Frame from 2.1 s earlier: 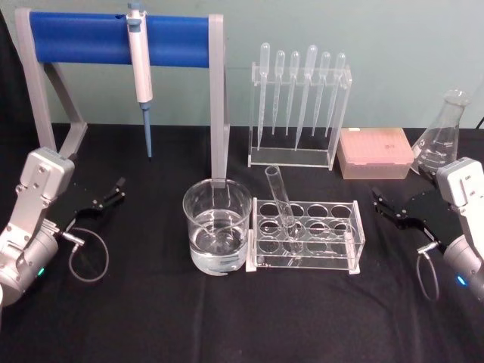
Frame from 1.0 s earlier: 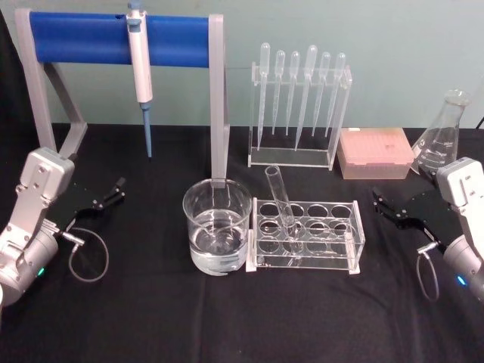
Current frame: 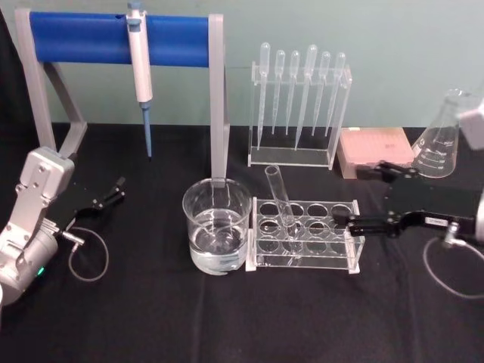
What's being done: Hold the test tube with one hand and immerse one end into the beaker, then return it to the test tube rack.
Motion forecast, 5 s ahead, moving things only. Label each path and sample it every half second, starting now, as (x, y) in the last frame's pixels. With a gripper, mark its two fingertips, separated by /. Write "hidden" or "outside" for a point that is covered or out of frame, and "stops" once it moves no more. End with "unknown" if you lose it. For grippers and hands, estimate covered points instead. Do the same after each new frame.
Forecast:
glass test tube: (284, 216) (284, 216) (284, 216) (285, 216) (285, 217) (286, 217) (289, 212) (301, 193) (317, 169) (324, 160) (327, 155)
robot's right gripper: (334, 221)/(355, 179) (298, 231)/(315, 186) (275, 222)/(294, 178) (270, 221)/(289, 177) (273, 214)/(286, 183) (279, 203)/(284, 192) (279, 203)/(284, 193) (302, 175)/(307, 166) (326, 144)/(332, 135) (334, 135)/(340, 125) (334, 134)/(340, 125)

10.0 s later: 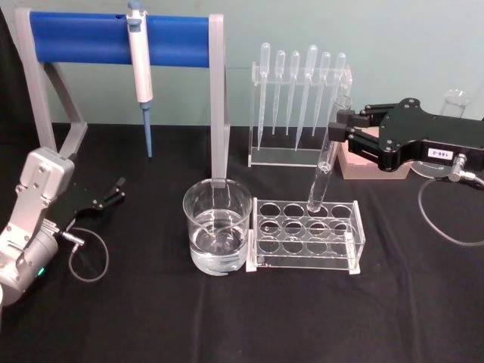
glass test tube: (327, 155) (327, 155) (327, 155) (327, 155) (327, 155) (327, 155) (327, 155) (307, 150) (273, 141) (243, 150) (228, 173)
robot's right gripper: (334, 134)/(340, 125) (334, 134)/(340, 125) (334, 134)/(340, 125) (334, 134)/(340, 125) (334, 134)/(340, 125) (334, 134)/(340, 125) (334, 134)/(340, 125) (329, 131)/(335, 122) (285, 113)/(291, 103) (240, 125)/(246, 115) (225, 154)/(231, 145)

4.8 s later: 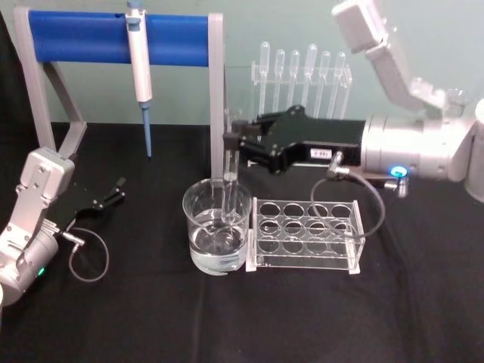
glass test tube: (231, 166) (225, 183) (225, 194) (226, 204) (225, 207) stops
robot's right gripper: (230, 145)/(236, 135) (223, 163)/(230, 154) (222, 181)/(228, 172) (225, 187)/(231, 178) (223, 193)/(229, 184) stops

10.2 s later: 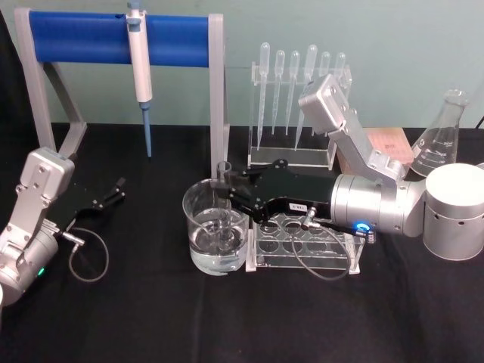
glass test tube: (225, 209) (225, 209) (224, 183) (232, 163) (275, 168) (318, 172) (313, 178) (309, 185) (306, 197) (302, 205) (300, 216)
robot's right gripper: (222, 193)/(228, 183) (223, 193)/(228, 183) (221, 171)/(227, 161) (228, 134)/(234, 124) (294, 122)/(300, 111) (326, 153)/(331, 143) (320, 160)/(326, 151) (316, 168)/(322, 159) (309, 181)/(315, 173) (304, 191)/(309, 183) (298, 196)/(311, 177)

